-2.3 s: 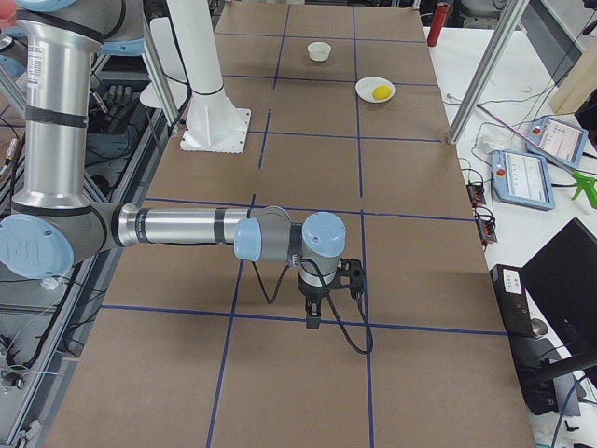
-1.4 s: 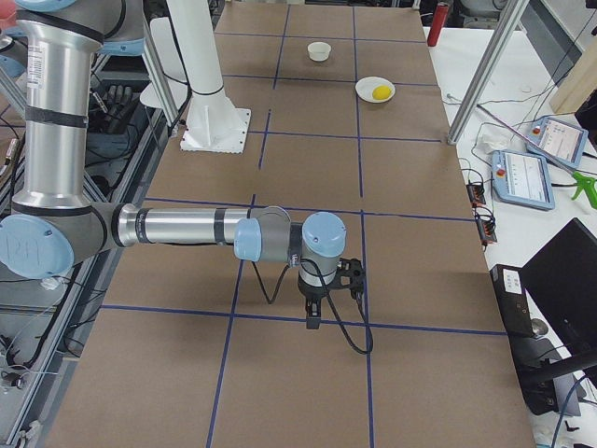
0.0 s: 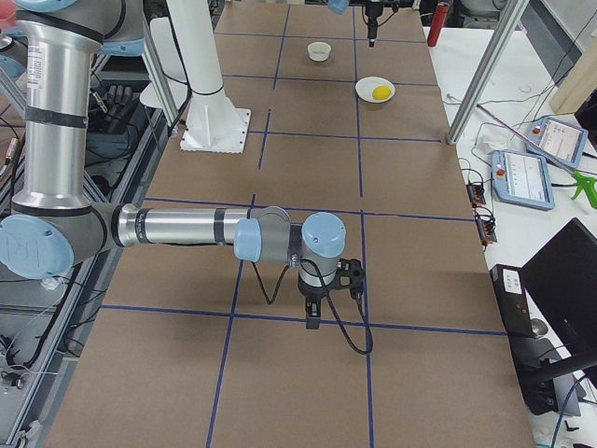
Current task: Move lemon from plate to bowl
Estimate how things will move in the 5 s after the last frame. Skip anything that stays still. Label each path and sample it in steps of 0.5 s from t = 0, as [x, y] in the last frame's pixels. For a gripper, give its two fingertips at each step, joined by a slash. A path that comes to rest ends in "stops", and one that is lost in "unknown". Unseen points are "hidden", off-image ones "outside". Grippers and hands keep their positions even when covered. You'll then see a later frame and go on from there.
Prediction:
yellow lemon: [382, 92] [382, 92] [381, 92] [381, 92] [379, 93] [386, 83] [379, 58] [368, 29] [351, 29] [334, 33] [319, 37]
robot's left gripper: [369, 41]/[370, 49] [372, 64]/[379, 72] [378, 78]/[386, 88] [379, 89]/[386, 99] [377, 94]/[383, 102] [382, 87]/[387, 94] [385, 59]/[388, 65] [369, 30]/[369, 37] [336, 20]/[336, 27] [322, 26]/[322, 33] [319, 42]/[319, 48]

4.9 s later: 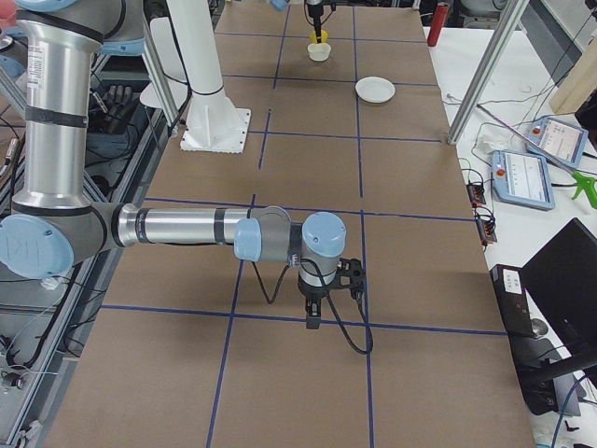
yellow lemon: [319, 36] [319, 42] [318, 47] stops
robot's left gripper: [318, 41]/[319, 46] [318, 47]/[319, 53] [318, 47]/[318, 54] [318, 45]/[318, 53] [329, 22]/[326, 30] outside/[327, 0] outside stops

